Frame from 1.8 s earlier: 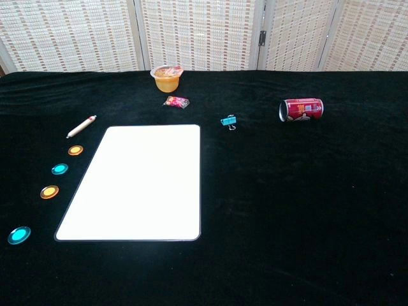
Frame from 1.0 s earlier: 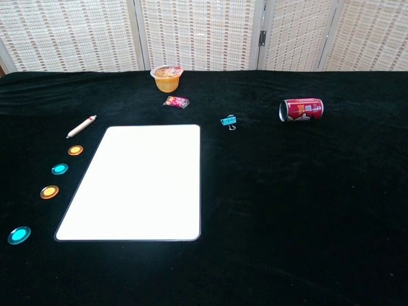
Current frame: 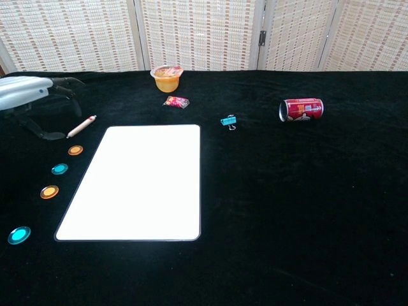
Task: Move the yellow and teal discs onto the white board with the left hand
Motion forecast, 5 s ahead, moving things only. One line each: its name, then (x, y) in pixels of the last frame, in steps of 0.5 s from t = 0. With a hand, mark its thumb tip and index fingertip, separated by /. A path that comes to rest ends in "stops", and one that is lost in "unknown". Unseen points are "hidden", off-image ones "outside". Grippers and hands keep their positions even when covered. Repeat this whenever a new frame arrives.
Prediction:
yellow disc: (75, 150) (75, 150) (75, 150) (76, 150) (79, 144) (98, 142) (104, 151) stops
left robot hand: (64, 135)/(80, 115) (78, 150)/(92, 133) (74, 156)/(86, 141) (74, 156)/(83, 145) (78, 149)/(87, 141) (96, 147)/(107, 140) (97, 153)/(116, 140) (73, 153)/(94, 139) (47, 178)/(70, 159) (44, 195)/(65, 177) (45, 199)/(63, 183)

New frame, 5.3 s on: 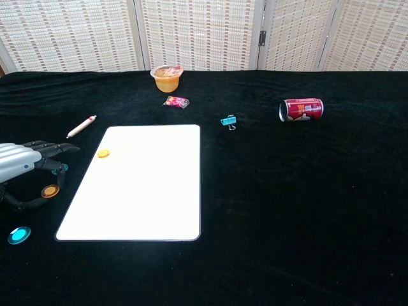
yellow disc: (50, 191) (62, 176) (97, 151) (121, 149) (124, 150) (127, 154) stops
left robot hand: (46, 200)/(61, 185) (59, 184)/(73, 172) (94, 159)/(107, 149) (119, 157)/(131, 148) (122, 158)/(133, 150) (121, 159)/(138, 145) (88, 151)/(104, 137) (56, 167)/(71, 156) (56, 174)/(70, 163) (57, 176)/(68, 165) (62, 168)/(73, 159)

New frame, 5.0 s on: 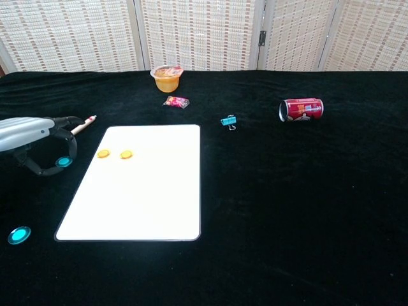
teal disc: (64, 162) (85, 167) (94, 179) (96, 184) stops
teal disc: (19, 235) (19, 235) (19, 235) (19, 235) (19, 235) (19, 235) (19, 235) (19, 235) (22, 229) (27, 219) (77, 183)
left robot hand: (62, 168)/(73, 159) (82, 175)/(95, 164) (89, 186)/(105, 175) (74, 185)/(92, 172) (46, 187)/(67, 171) (11, 220)/(35, 202) (9, 241)/(35, 221) (8, 246)/(33, 227) (11, 239)/(34, 222) (18, 227)/(37, 213) (70, 190)/(87, 177)

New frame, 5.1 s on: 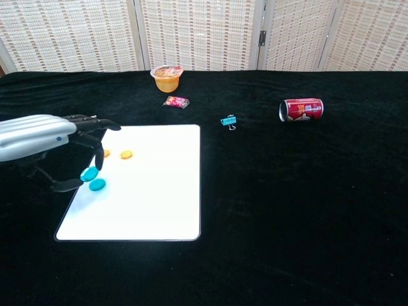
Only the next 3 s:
teal disc: (89, 174) (112, 178) (126, 183) (122, 184) stops
left robot hand: (82, 182)/(99, 169) (105, 185)/(120, 173) (119, 189)/(134, 178) (116, 190)/(130, 179) (112, 190)/(130, 177) (101, 165)/(126, 141) outside

